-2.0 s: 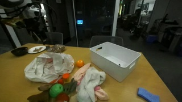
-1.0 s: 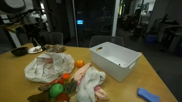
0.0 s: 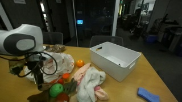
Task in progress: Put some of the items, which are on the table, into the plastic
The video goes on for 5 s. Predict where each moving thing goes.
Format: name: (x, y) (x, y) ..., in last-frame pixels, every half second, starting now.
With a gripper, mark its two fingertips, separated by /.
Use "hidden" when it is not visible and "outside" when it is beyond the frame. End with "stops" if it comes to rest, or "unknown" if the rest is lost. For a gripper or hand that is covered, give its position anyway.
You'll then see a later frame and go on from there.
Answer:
brown plush animal: (42, 94) (42, 94) (43, 95) (44, 94) (44, 83) (42, 76) (40, 70) (38, 64) (47, 69) (50, 69) (51, 69)
green toy fruit: (56, 90) (56, 90) (57, 90) (58, 90) (59, 87) (43, 89) (24, 91) (6, 93) hidden hidden hidden
gripper: (40, 88)/(36, 81) (41, 93)/(38, 85) (45, 100)/(43, 93) (46, 98)/(46, 95) (48, 82)/(48, 80) (39, 59)/(38, 59) (39, 56)/(38, 55) (39, 63)/(37, 63) (48, 69)/(47, 69) (54, 68)/(51, 68) (56, 65)/(48, 63)

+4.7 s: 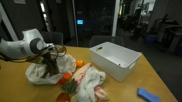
red plush radish with green leaves: (67, 92) (67, 92) (67, 92) (67, 92) (67, 92) (67, 92) (70, 89) (70, 74) (56, 57) (48, 62) (40, 66)
gripper: (55, 67)/(50, 67) (53, 65)/(45, 62) (52, 74)/(46, 68) (53, 78)/(47, 72) (56, 99)/(52, 91) outside/(61, 99) outside/(68, 101) (72, 83)/(71, 83) (58, 66)/(57, 65) (44, 68)/(43, 68) (42, 73)/(41, 73)

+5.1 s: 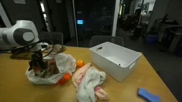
red plush radish with green leaves: (39, 67) (44, 68) (48, 70) (51, 69) stops
yellow tub with orange lid: (67, 77) (67, 77) (67, 77) (67, 77) (67, 77) (67, 77) (67, 77) (66, 73) (65, 69) (57, 67) (47, 66)
gripper: (43, 73)/(42, 73) (53, 73)/(52, 73) (54, 76)/(51, 76) (60, 72)/(52, 70) (66, 75)/(57, 70) (67, 81)/(59, 75) (70, 81)/(64, 75) (72, 81)/(69, 78) (71, 74)/(68, 72) (60, 62)/(56, 61) (47, 61)/(43, 60)

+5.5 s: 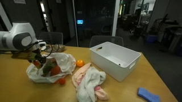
red plush radish with green leaves: (51, 70) (52, 70) (55, 71) stops
yellow tub with orange lid: (37, 64) (39, 68) (46, 71) (47, 71) (47, 71) (47, 71) (47, 71) hidden hidden hidden (47, 71)
small red toy fruit: (62, 81) (62, 81) (62, 81) (62, 81) (62, 81) (62, 81) (62, 81) (62, 82) (64, 80) (62, 72) (53, 62)
gripper: (43, 66)/(37, 66) (44, 69)/(39, 69) (50, 71)/(42, 70) (50, 68)/(40, 65) (56, 78)/(47, 74) (56, 86)/(49, 81) (63, 86)/(56, 81) (66, 86)/(60, 82) (66, 85)/(62, 83) (67, 74)/(63, 72) (55, 64)/(51, 63)

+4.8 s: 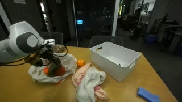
red plush radish with green leaves: (56, 71) (56, 71) (56, 71) (56, 70) (57, 71) (59, 73) stops
small red toy fruit: (58, 64) (48, 61) (47, 64) (50, 66) (52, 68) (53, 68) (53, 68) (53, 68) (53, 68) (53, 68) hidden
gripper: (61, 66)/(57, 65) (48, 61)/(44, 61) (49, 65)/(45, 64) (52, 66)/(45, 65) (58, 64)/(51, 63) (65, 71)/(59, 68) (67, 80)/(63, 74) (65, 72)/(60, 66) (66, 69)/(59, 65) (72, 70)/(66, 67) (73, 69)/(68, 66)

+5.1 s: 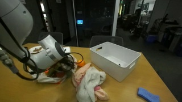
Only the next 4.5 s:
gripper: (73, 69)/(69, 67) (72, 70)/(72, 69) (74, 68)/(73, 68) (76, 65)/(75, 65) (68, 68)/(67, 67) (68, 60)/(67, 60) (59, 62)/(53, 60) stops

